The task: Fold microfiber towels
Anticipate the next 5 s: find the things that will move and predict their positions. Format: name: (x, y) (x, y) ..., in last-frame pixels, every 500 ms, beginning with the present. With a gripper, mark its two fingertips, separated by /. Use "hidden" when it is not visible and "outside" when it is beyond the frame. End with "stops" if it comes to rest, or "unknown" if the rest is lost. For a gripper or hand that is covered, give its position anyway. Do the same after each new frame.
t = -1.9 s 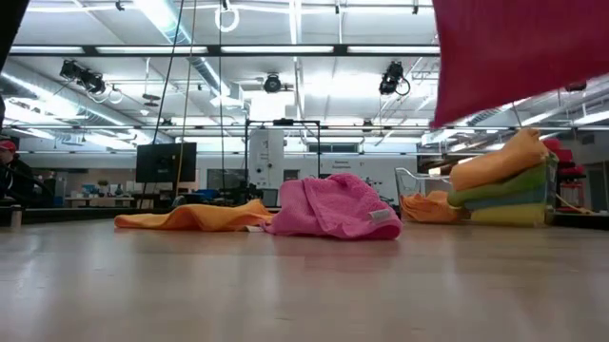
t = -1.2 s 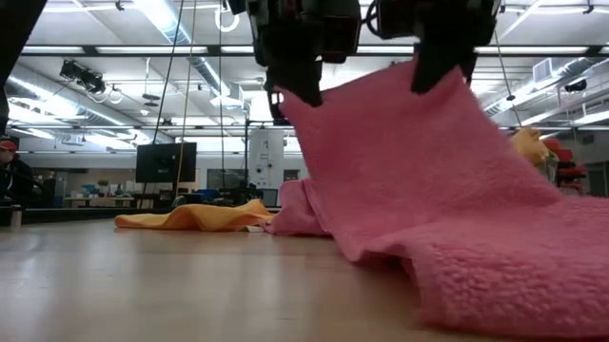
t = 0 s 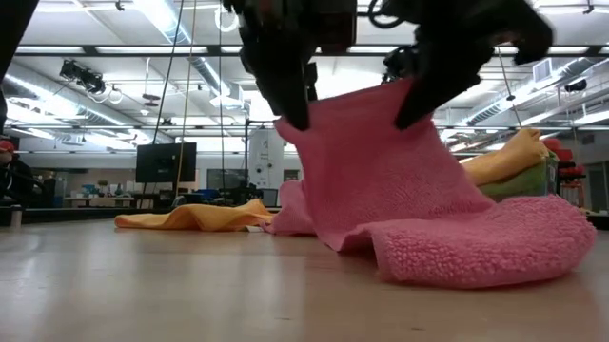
fluffy pink microfiber towel: (423, 199) (452, 188) (481, 201) (495, 224) (495, 233) (496, 233) (503, 237) (501, 221) (495, 219) (495, 224) (490, 198)
robot's left gripper: (298, 131)/(298, 131) (348, 95)/(348, 93) (419, 107)/(420, 100) (418, 93)/(429, 22) (392, 181)/(417, 143) (376, 232)/(398, 210) (392, 252)/(393, 251) (380, 233)/(381, 232) (389, 175)/(415, 139) (408, 242)/(452, 215) (445, 154)/(447, 151)
robot's right gripper: (397, 130)/(395, 130) (494, 124)/(489, 125) (556, 177)/(549, 176) outside/(575, 207) (599, 97)/(532, 115) (495, 179)/(464, 190) (490, 198)/(488, 199) (487, 149)/(486, 150) (487, 135)/(474, 147) (501, 105)/(487, 122) (496, 98)/(485, 114)

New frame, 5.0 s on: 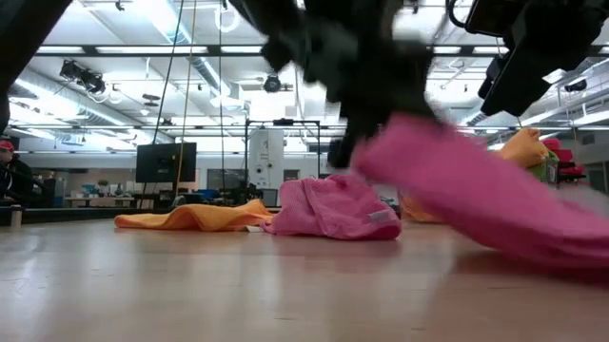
fluffy pink microfiber towel: (490, 198) (393, 169) (296, 141) (244, 137) (249, 157) (221, 227) (214, 248) (214, 249) (214, 249) (214, 245) (231, 238)
pink microfiber towel with tag: (333, 209) (333, 209) (333, 209) (333, 209) (339, 208) (350, 208) stops
robot's left gripper: (445, 154)/(447, 151) outside (249, 69)/(249, 67) (225, 86)/(224, 84) (236, 132)/(235, 132) (185, 251)/(167, 257) (222, 99)/(122, 7) (208, 84)/(141, 37) (107, 99)/(49, 76) (92, 78)/(68, 63) (91, 80)/(68, 65)
robot's right gripper: (496, 98)/(485, 114) (492, 75)/(485, 88) (483, 76)/(477, 88) (482, 74)/(476, 87) (478, 69)/(473, 82) (479, 69)/(473, 83) (473, 62)/(466, 80) (436, 67)/(426, 94) (411, 168)/(407, 207) (326, 207)/(345, 240) (321, 93)/(321, 94)

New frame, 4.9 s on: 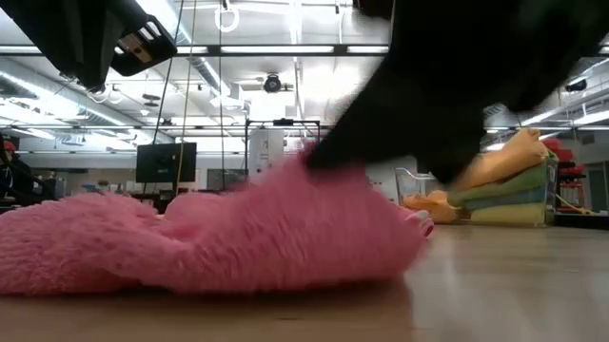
fluffy pink microfiber towel: (224, 236) (258, 247) (293, 259) (314, 266) (314, 265) (303, 258) (292, 253) (290, 253) (290, 253) (290, 253) (319, 206)
robot's left gripper: (90, 82)/(66, 66) (132, 44)/(119, 30) (174, 118)/(153, 93) (252, 219)/(245, 206) (240, 225)/(236, 220) (222, 141)/(222, 139) (263, 211)/(262, 209) (268, 210)/(268, 207) (269, 209)/(270, 207) (270, 209)/(271, 208) (285, 133)/(285, 131)
robot's right gripper: (321, 180)/(322, 182) (411, 205)/(410, 204) outside/(606, 265) outside/(528, 123) (559, 116)/(495, 141) (434, 101)/(410, 120) (378, 115)/(371, 127) (323, 203)/(328, 208) (299, 221)/(304, 224) (303, 225)/(304, 226) (317, 108)/(317, 108)

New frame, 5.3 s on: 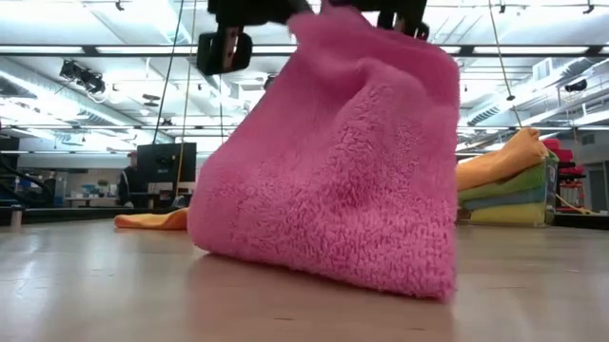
fluffy pink microfiber towel: (341, 171) (335, 173) (330, 174) (323, 178) (311, 186) (307, 191) (304, 195) (301, 199) (298, 202) (298, 200) (297, 196)
robot's left gripper: (309, 27)/(310, 24) (315, 22)/(316, 20) (309, 24)/(313, 12) (306, 18)/(308, 12) (299, 38)/(307, 10) (284, 41)/(285, 6) (273, 112)/(255, 104) (266, 115)/(250, 111) (276, 115)/(263, 108) (283, 108)/(274, 102) (278, 97)/(278, 96)
robot's right gripper: (332, 12)/(332, 12) (331, 21)/(331, 21) (326, 29)/(326, 29) (314, 10)/(314, 10) (311, 58)/(311, 58) (304, 57)/(304, 57) (303, 60)/(303, 60) (296, 57)/(296, 57) (269, 67)/(269, 67) (266, 63)/(266, 63) (278, 53)/(285, 71)

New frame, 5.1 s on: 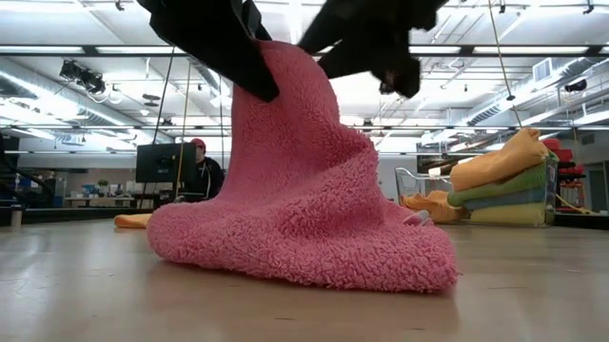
fluffy pink microfiber towel: (297, 196) (294, 193) (298, 187) (303, 180) (300, 181) (295, 184) (301, 163) (293, 139) (290, 143) (319, 185) (326, 207)
robot's left gripper: (275, 96)/(274, 96) (262, 90)/(262, 90) (266, 90)/(265, 89) (262, 98)/(260, 96) (249, 101)/(248, 100) (244, 100)/(242, 98) (241, 100)/(240, 99) outside outside (222, 88)/(217, 82) (248, 154)/(246, 152)
robot's right gripper: (298, 55)/(307, 78) (310, 98)/(317, 119) (292, 121)/(297, 142) (419, 130)/(406, 153) (416, 62)/(393, 87) (467, 129)/(418, 140) (431, 134)/(429, 134) outside outside (480, 41)/(480, 42) (443, 118)/(442, 118)

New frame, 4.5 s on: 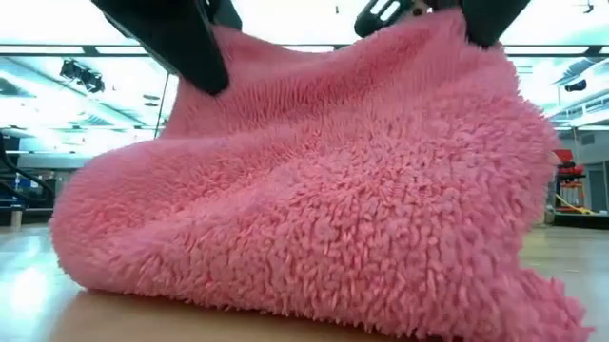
fluffy pink microfiber towel: (319, 185) (326, 207) (332, 229) (338, 247) stops
pink microfiber towel with tag: hidden hidden hidden (352, 208) (352, 208) (352, 208) (352, 208) (352, 208) (354, 196) (360, 173) (367, 148)
robot's left gripper: (222, 88)/(217, 82) (248, 154)/(246, 152) (268, 215)/(266, 215) (260, 209)/(247, 207) (230, 177)/(206, 163) (246, 132)/(214, 101) (230, 137)/(214, 102) (223, 135)/(213, 107) (233, 94)/(227, 66) (295, 40)/(305, 15) (337, 27)/(354, 1)
robot's right gripper: (480, 41)/(480, 42) (443, 118)/(442, 118) (459, 193)/(455, 193) (466, 193)/(441, 198) (395, 128)/(385, 146) (423, 112)/(408, 135) (382, 185)/(378, 186) (410, 238)/(398, 233) (389, 207)/(389, 207) (373, 13)/(373, 13) outside

